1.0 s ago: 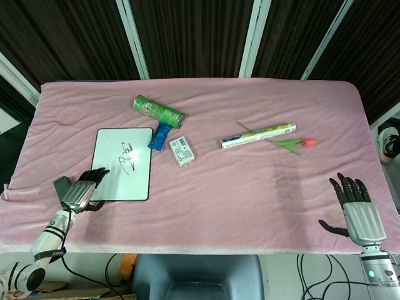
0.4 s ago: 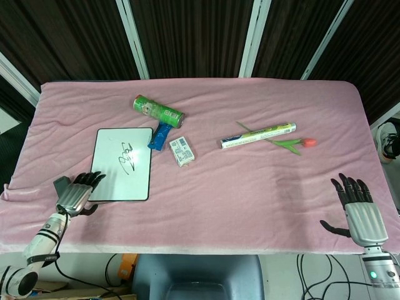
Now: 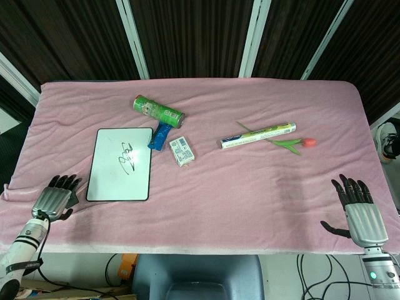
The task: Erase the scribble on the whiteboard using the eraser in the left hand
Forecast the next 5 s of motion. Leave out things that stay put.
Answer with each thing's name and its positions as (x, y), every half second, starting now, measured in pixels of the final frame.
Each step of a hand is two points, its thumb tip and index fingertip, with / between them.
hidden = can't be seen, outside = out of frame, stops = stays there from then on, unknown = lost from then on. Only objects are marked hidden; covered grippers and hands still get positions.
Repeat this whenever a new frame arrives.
dark grey whiteboard eraser: (66, 192) (66, 192) (66, 192) (69, 192) (69, 191) (70, 185) (81, 167) (112, 162) (128, 159) (126, 160) (120, 153)
left robot hand: (71, 210)/(81, 179) (56, 212)/(64, 180) (60, 206)/(68, 176) (69, 202)/(77, 176) (71, 200)/(77, 184) (76, 193)/(78, 177) (88, 174)/(87, 158) (120, 169)/(119, 153) (136, 167)/(136, 151) (133, 168)/(133, 152) (127, 162)/(127, 146)

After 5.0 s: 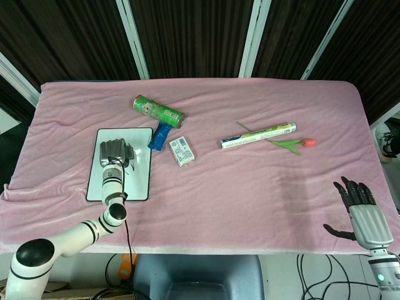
dark grey whiteboard eraser: (120, 153) (118, 149) (129, 147) (134, 153) (130, 165) (128, 172) (108, 170) (71, 171) (58, 180) (61, 190) (61, 191)
left robot hand: (127, 162)/(127, 146) (125, 157)/(123, 141) (137, 155)/(135, 140) (142, 160)/(141, 145) (138, 173)/(138, 157) (136, 179)/(137, 163) (116, 177)/(114, 161) (80, 177)/(74, 161) (65, 184)/(59, 163) (65, 193)/(59, 159) (74, 187)/(67, 156)
right robot hand: (324, 225)/(334, 182) (326, 224)/(337, 181) (328, 224)/(339, 181) (328, 224)/(340, 182) (327, 225)/(338, 182) (326, 225)/(338, 182) (325, 226)/(336, 183) (321, 228)/(330, 185) stops

